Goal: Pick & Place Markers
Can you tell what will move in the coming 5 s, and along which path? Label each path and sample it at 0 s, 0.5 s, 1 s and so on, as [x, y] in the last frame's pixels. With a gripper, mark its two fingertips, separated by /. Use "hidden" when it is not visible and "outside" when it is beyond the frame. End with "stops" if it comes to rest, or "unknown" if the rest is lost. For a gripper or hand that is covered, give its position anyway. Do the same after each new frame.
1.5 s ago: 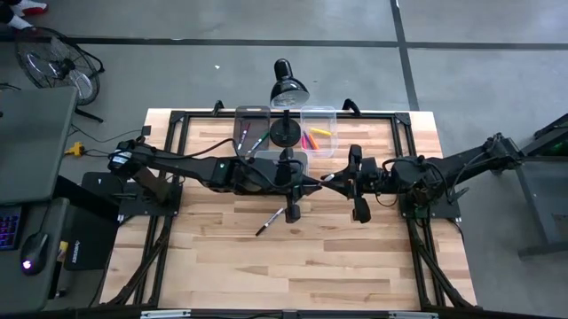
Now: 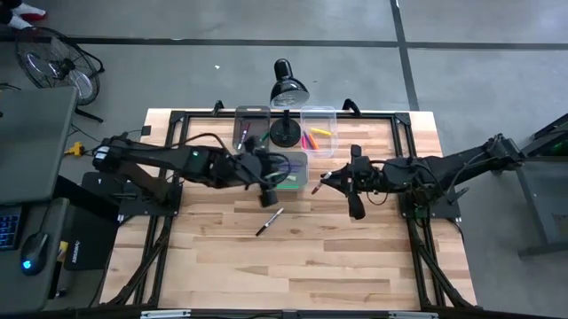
red-capped marker: [321, 183] [310, 181] [299, 179] [289, 173] [284, 174] [278, 172] [273, 167] [268, 161] [261, 151] [254, 138] [248, 128]
robot's left gripper: [287, 162]/[290, 172] [268, 164]/[272, 173] [278, 169]/[281, 179] [281, 172]/[284, 182] [281, 171]/[283, 181] [283, 176]/[284, 178] [284, 176]/[284, 178] [281, 170]/[282, 172] [265, 140]/[266, 142] [249, 116]/[250, 116] [250, 127]/[251, 127]
robot's right gripper: [321, 181]/[321, 179] [314, 185]/[314, 183] [300, 176]/[300, 174] [291, 170]/[291, 168] [281, 171]/[281, 169] [282, 172]/[282, 170] [283, 173]/[282, 167] [314, 153]/[314, 144] [354, 155]/[356, 147] [352, 152]/[354, 145] [350, 147]/[354, 140]

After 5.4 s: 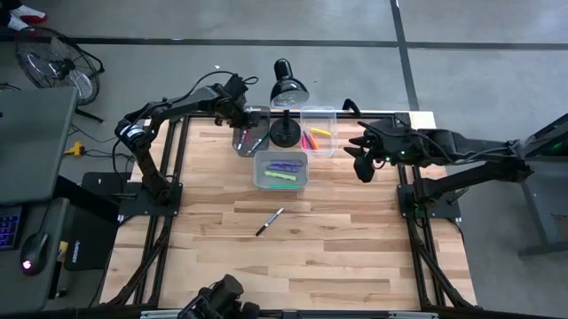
black-capped marker: [269, 222] [269, 222] [269, 222] [269, 222] [269, 222] [269, 222] [269, 222] [279, 226] [288, 230] [308, 240] [329, 248]
robot's left gripper: [249, 127]/[250, 127] [248, 129]/[250, 129] [248, 130]/[252, 131] [248, 136]/[253, 138] [242, 155]/[247, 159] [252, 188]/[257, 192] [267, 212]/[271, 216] [269, 219]/[278, 228] [267, 221]/[275, 228] [270, 220]/[277, 228] [266, 223]/[271, 232]
robot's right gripper: [345, 149]/[350, 143] [343, 150]/[347, 144] [344, 154]/[348, 148] [350, 153]/[354, 146] [356, 162]/[360, 155] [360, 170]/[362, 162] [361, 176]/[363, 168] [363, 177]/[366, 169] [364, 181]/[367, 173] [357, 210]/[358, 202] [352, 244]/[348, 236]

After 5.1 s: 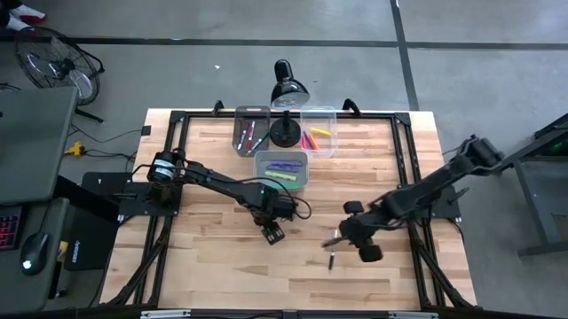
black-capped marker: [334, 250] [352, 253] [368, 253] [381, 253] hidden hidden hidden [399, 249] [395, 252] [392, 251] [380, 244]
robot's right gripper: [350, 244]/[347, 236] [344, 243]/[351, 239] [364, 249]/[373, 248] [370, 250]/[379, 248] [390, 248]/[399, 246] [399, 243]/[408, 240] [397, 246]/[405, 243] [390, 250]/[397, 246] [390, 251]/[394, 249] [391, 251]/[393, 250] [380, 244]/[381, 244]

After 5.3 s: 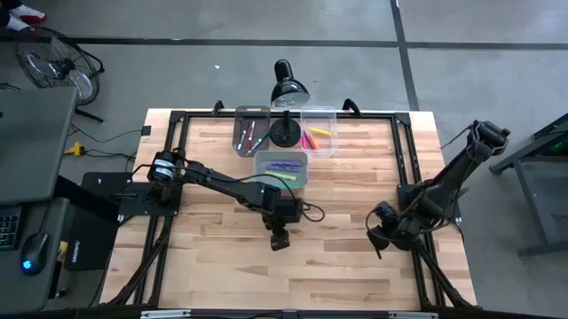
black-capped marker: [374, 239] [359, 228] [352, 209] [348, 207] [347, 206] [347, 206] [339, 202] [319, 181] [294, 161] [269, 144] [248, 129]
robot's left gripper: [281, 231]/[283, 241] [325, 227]/[323, 237] [347, 204]/[347, 215] [353, 194]/[354, 205] [353, 196]/[354, 202] [353, 200]/[354, 202] [352, 198]/[352, 200] [322, 181]/[323, 183] [297, 160]/[298, 162] [267, 151]/[268, 153] [248, 118]/[250, 118]
robot's right gripper: [372, 240]/[373, 239] [358, 230]/[359, 229] [352, 212]/[352, 210] [346, 209]/[346, 207] [345, 209]/[345, 207] [345, 209]/[345, 207] [352, 210]/[351, 202] [359, 205]/[360, 198] [360, 205]/[361, 197] [360, 203]/[361, 196] [359, 200]/[360, 193]

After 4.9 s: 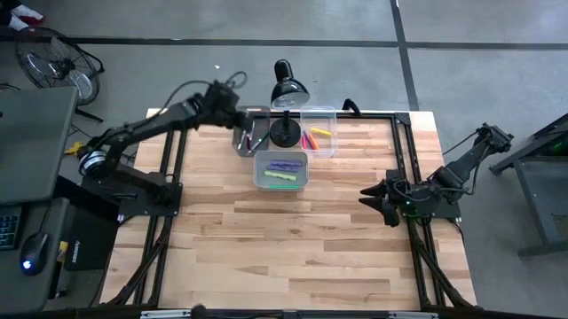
robot's left gripper: [251, 122]/[252, 122] [251, 118]/[252, 118] [249, 117]/[251, 117] [249, 126]/[251, 126] [249, 126]/[253, 127] [254, 120]/[257, 123] [251, 154]/[253, 157] [241, 164]/[243, 167] [230, 165]/[231, 168] stops
robot's right gripper: [359, 201]/[360, 194] [359, 192]/[361, 186] [359, 191]/[361, 185] [358, 192]/[360, 186] [356, 197]/[358, 191] [359, 191]/[361, 185] [361, 187]/[363, 181] [371, 181]/[372, 175] [382, 168]/[384, 161] [378, 174]/[380, 168] [361, 190]/[360, 183]

